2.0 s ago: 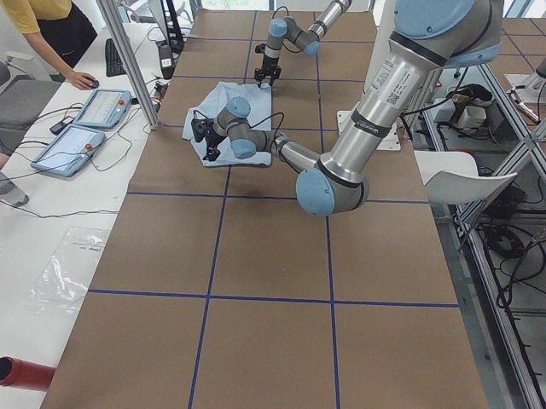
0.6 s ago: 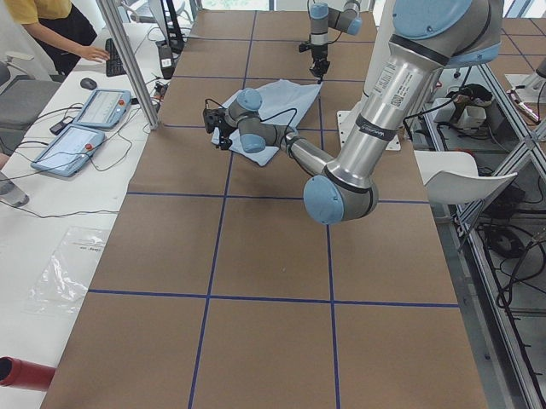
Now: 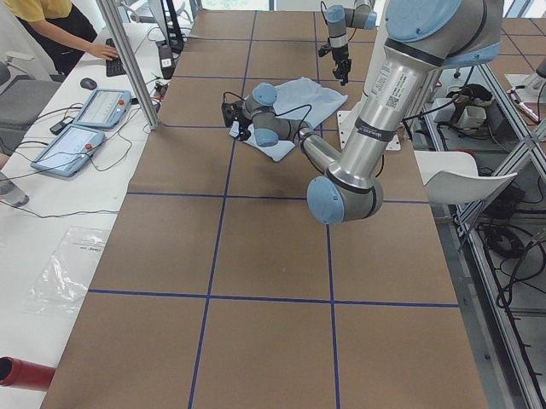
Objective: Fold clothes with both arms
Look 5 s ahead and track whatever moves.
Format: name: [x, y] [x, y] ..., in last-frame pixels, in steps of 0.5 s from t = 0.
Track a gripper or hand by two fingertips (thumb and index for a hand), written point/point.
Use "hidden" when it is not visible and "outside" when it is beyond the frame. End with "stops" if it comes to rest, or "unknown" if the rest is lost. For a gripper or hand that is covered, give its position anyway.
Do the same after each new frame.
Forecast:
human hand on the left: [111, 51]/[118, 56] [107, 58]/[113, 64] [106, 60]/[113, 66] [106, 61]/[113, 67] [106, 62]/[113, 68] [104, 63]/[111, 69] [101, 65]/[108, 71] [97, 71]/[102, 78] [92, 78]/[95, 84] stops
robot's left gripper: [237, 137]/[233, 118] [255, 124]/[251, 106] [276, 131]/[269, 111] [283, 141]/[275, 123] [290, 150]/[281, 134] [288, 154]/[280, 140] [285, 153]/[280, 144] [284, 154]/[279, 144] [283, 154]/[278, 145] [282, 156]/[277, 147] [282, 158]/[276, 149]
robot's right gripper: [343, 86]/[345, 84] [325, 84]/[335, 78] [276, 79]/[289, 78] [256, 79]/[269, 78] [254, 82]/[267, 80] [254, 84]/[267, 82] [254, 85]/[267, 83] stops

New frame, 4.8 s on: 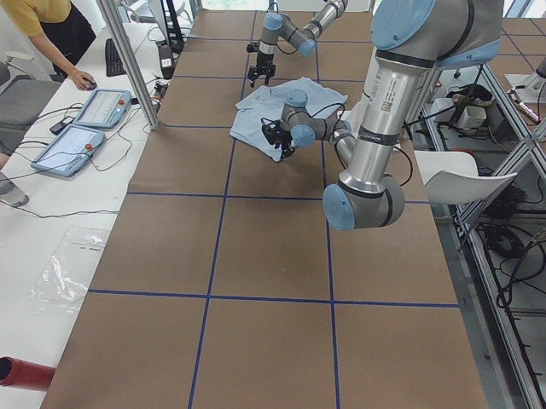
light blue shirt: [286, 116] [286, 116] [282, 117] [272, 125] [258, 136] [247, 141] stops
human hand on the left: [91, 78]/[95, 85] [90, 78]/[93, 84] [89, 78]/[92, 84] [98, 67]/[102, 73] [111, 52]/[118, 57] [111, 52]/[117, 57] [101, 66]/[106, 71] [91, 78]/[96, 84] stops
robot's left gripper: [282, 158]/[277, 149] [281, 158]/[277, 150] [272, 155]/[272, 155] [250, 160]/[250, 160] [201, 161]/[201, 161] [183, 160]/[183, 160] [184, 160]/[183, 151] [201, 162]/[198, 150] [204, 164]/[201, 152] [204, 167]/[202, 156] [205, 169]/[203, 158]
robot's right gripper: [252, 88]/[265, 85] [252, 88]/[265, 85] [252, 88]/[265, 85] [252, 88]/[265, 86] [251, 88]/[265, 86] [251, 89]/[264, 87] [254, 95]/[267, 93] [277, 105]/[291, 104] [299, 116]/[314, 114] [302, 123]/[316, 121] [301, 126]/[316, 124]

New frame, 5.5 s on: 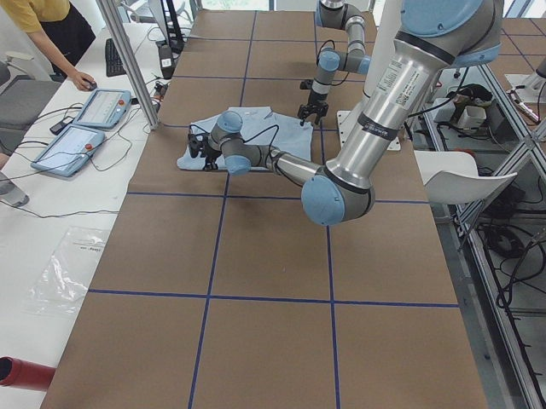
light blue shirt: [247, 141] [247, 141] [247, 141] [247, 141] [247, 141] [247, 141] [248, 140] [250, 139] [251, 138] [255, 137] [258, 136]
robot's left gripper: [205, 169]/[203, 157] [205, 167]/[203, 156] [205, 167]/[203, 156] [205, 167]/[203, 155] [205, 165]/[203, 153] [211, 162]/[208, 150] [246, 146]/[241, 135] [293, 136]/[287, 125] [313, 144]/[305, 134] [322, 148]/[314, 140] [328, 153]/[320, 146]
robot's right gripper: [302, 126]/[315, 124] [302, 126]/[315, 125] [302, 127]/[314, 125] [304, 128]/[312, 127] [307, 127]/[308, 127] [306, 121]/[307, 121] [306, 118]/[306, 118] [307, 116]/[307, 116] [307, 112]/[307, 112] [309, 109]/[310, 109] [311, 111]/[311, 111]

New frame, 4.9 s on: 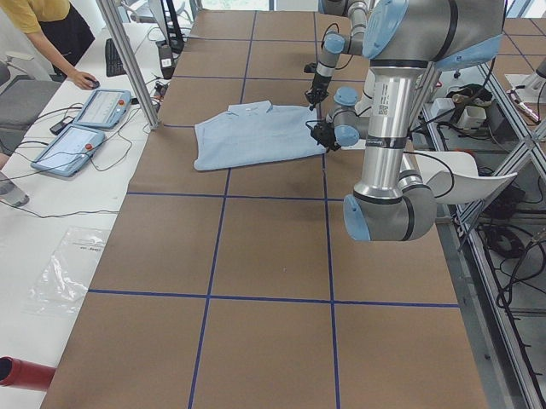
light blue shirt: [258, 136] [258, 136] [258, 136] [258, 136] [258, 136] [258, 136] [257, 134] [257, 132] [251, 132] [246, 134] [241, 136]
human hand on the left: [92, 78]/[97, 84] [92, 78]/[97, 84] [92, 78]/[97, 84] [92, 78]/[97, 84] [92, 78]/[96, 85] [92, 76]/[95, 83] [88, 40]/[91, 47] [84, 6]/[87, 13] outside outside outside
robot's left gripper: [328, 152]/[319, 145] [330, 155]/[321, 149] [328, 153]/[321, 147] [326, 152]/[320, 147] [326, 152]/[320, 148] [322, 147]/[322, 147] [324, 128]/[324, 128] [318, 113]/[318, 113] [292, 115]/[292, 115] [262, 127]/[262, 127] [233, 138]/[233, 138]
robot's right gripper: [311, 111]/[311, 111] [311, 111]/[312, 111] [311, 111]/[311, 111] [311, 111]/[311, 111] [311, 111]/[311, 111] [311, 110]/[311, 110] [310, 103]/[310, 103] [299, 91]/[299, 91] [269, 86]/[269, 86] [241, 99]/[241, 99] [216, 110]/[216, 110]

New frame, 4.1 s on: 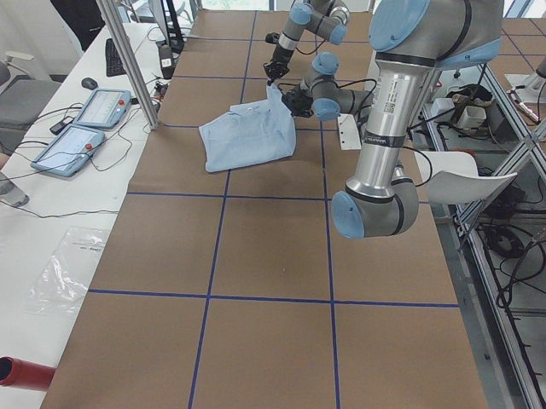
light blue shirt: [251, 132] [246, 134] [241, 136] [236, 138] stops
robot's left gripper: [289, 116]/[289, 116] [259, 129]/[259, 129] [230, 139]/[230, 139] [215, 148]/[215, 148] [210, 154]/[210, 154] [207, 157]/[207, 157] [207, 162]/[205, 158] [204, 161]/[200, 153] [207, 156]/[203, 147] [214, 165]/[212, 155] [195, 190]/[197, 177]
robot's right gripper: [265, 87]/[265, 87] [238, 101]/[238, 101] [214, 110]/[214, 110] [206, 115]/[206, 115] [206, 118]/[206, 119] [205, 119]/[206, 119] [204, 120]/[204, 120] [202, 118]/[203, 118] [190, 109]/[202, 110] [196, 95]/[209, 92] [222, 61]/[230, 54]

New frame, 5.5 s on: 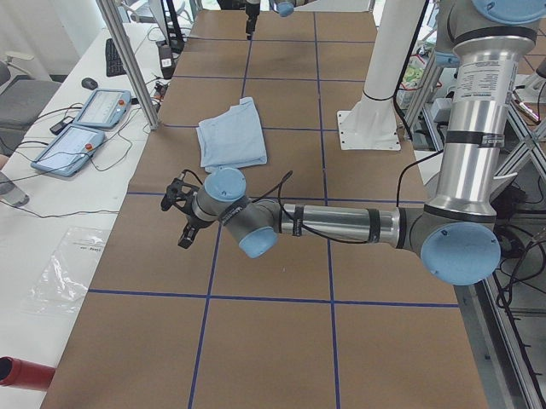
robot's left gripper: [183, 244]/[196, 220] [195, 252]/[211, 229] [214, 259]/[229, 234] [227, 274]/[240, 248] [222, 261]/[235, 235] [221, 251]/[235, 226] [221, 244]/[236, 219] [220, 236]/[235, 211] stops
robot's right gripper: [250, 38]/[254, 30] [263, 23]/[265, 16] [270, 17]/[270, 10] [275, 13]/[275, 6] [275, 14]/[274, 8] [274, 14]/[274, 8] [274, 14]/[273, 7] stops

